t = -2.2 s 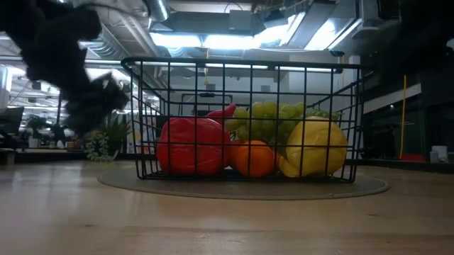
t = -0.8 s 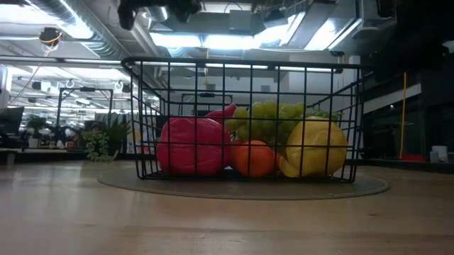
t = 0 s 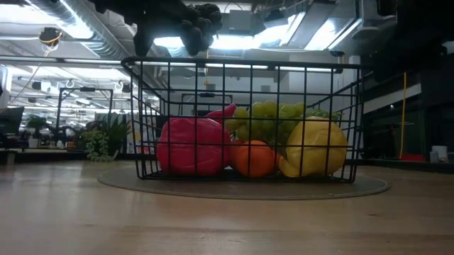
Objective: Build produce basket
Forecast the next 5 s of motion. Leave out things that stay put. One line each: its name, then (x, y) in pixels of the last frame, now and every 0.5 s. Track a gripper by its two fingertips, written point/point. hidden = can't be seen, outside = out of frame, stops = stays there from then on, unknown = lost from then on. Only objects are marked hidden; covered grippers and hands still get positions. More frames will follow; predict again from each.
dark purple grape bunch: (199, 27) (194, 54) (192, 100) (192, 110) stops
robot's left gripper: (197, 31)/(198, 25) (189, 47)/(194, 32) (190, 49)/(195, 31) outside outside outside outside outside outside outside outside
robot's right gripper: (367, 78)/(369, 87) (367, 78)/(369, 87) (364, 75)/(367, 85) (364, 75)/(366, 84) (363, 83)/(366, 91) (356, 90)/(359, 98) stops

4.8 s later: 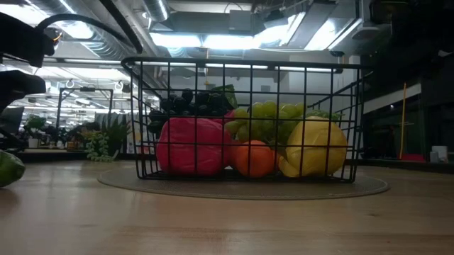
green cucumber: (3, 169) (2, 169) (11, 106) (18, 19) hidden (214, 18) (219, 33) (224, 44) (228, 30) (233, 16) (235, 12)
robot's left gripper: outside outside outside outside outside (222, 15)/(223, 10) (232, 49)/(234, 45) (231, 50)/(233, 46) (241, 24)/(241, 18) (244, 16)/(245, 10) (251, 14)/(253, 10)
robot's right gripper: (359, 91)/(362, 100) (359, 91)/(362, 100) (359, 91)/(362, 100) (359, 91)/(362, 100) (359, 91)/(362, 100) (373, 102)/(374, 109) (378, 105)/(379, 112) (387, 17)/(373, 44) outside outside/(281, 5) outside/(281, 15)

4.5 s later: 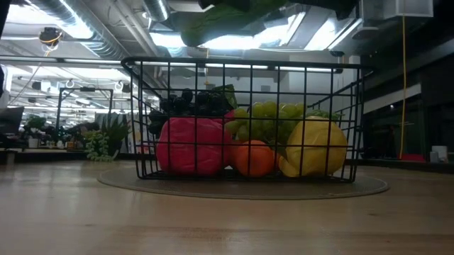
green cucumber: (233, 16) (235, 12) (236, 9) (238, 7) (239, 8) (240, 9) (244, 26) (237, 54) hidden hidden hidden
robot's left gripper: (244, 16)/(245, 10) (251, 14)/(253, 10) (255, 2)/outside outside outside outside outside outside outside outside (62, 14)/outside
robot's right gripper: outside/(281, 5) outside/(281, 15) outside/(274, 17) outside/(270, 4) outside outside (270, 8)/(271, 14) (255, 42)/(257, 47) (239, 71)/(246, 78) (235, 42)/(244, 65) outside/(243, 14)

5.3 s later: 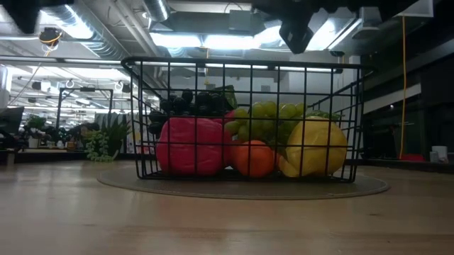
long purple eggplant: hidden hidden hidden hidden hidden hidden hidden (183, 1) (226, 2) (237, 4) (234, 61)
robot's left gripper: (22, 29)/outside outside outside outside outside outside outside (215, 0)/outside (249, 3)/outside (252, 12)/(258, 5) (247, 12)/outside
robot's right gripper: outside/(247, 8) outside outside outside outside outside outside (316, 1)/(307, 32) outside outside/(336, 5) outside/(329, 10)

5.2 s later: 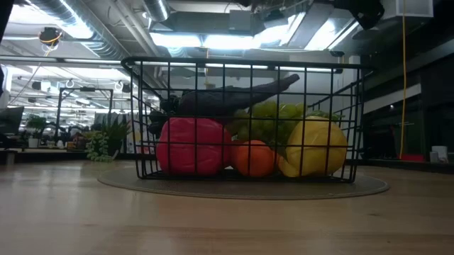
robot's left gripper: (247, 7)/outside (199, 13)/outside outside (139, 36)/(127, 19) (116, 70)/(103, 52) (108, 76)/(93, 60) (109, 82)/(94, 69) stops
robot's right gripper: outside/(329, 10) outside/(331, 15) outside/(335, 25) outside/(332, 26) outside/(332, 26) outside/(332, 26) (339, 5)/(329, 30) (339, 28)/(329, 43) (363, 66)/(342, 83) (392, 33)/(360, 52) (382, 75)/(357, 88)

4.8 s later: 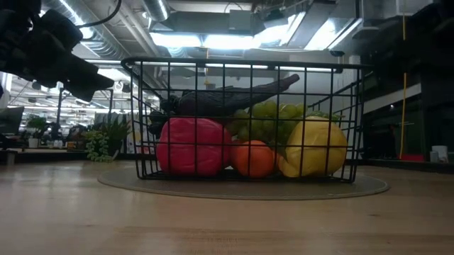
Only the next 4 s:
robot's right gripper: (385, 55)/(358, 71) (376, 83)/(354, 92) stops

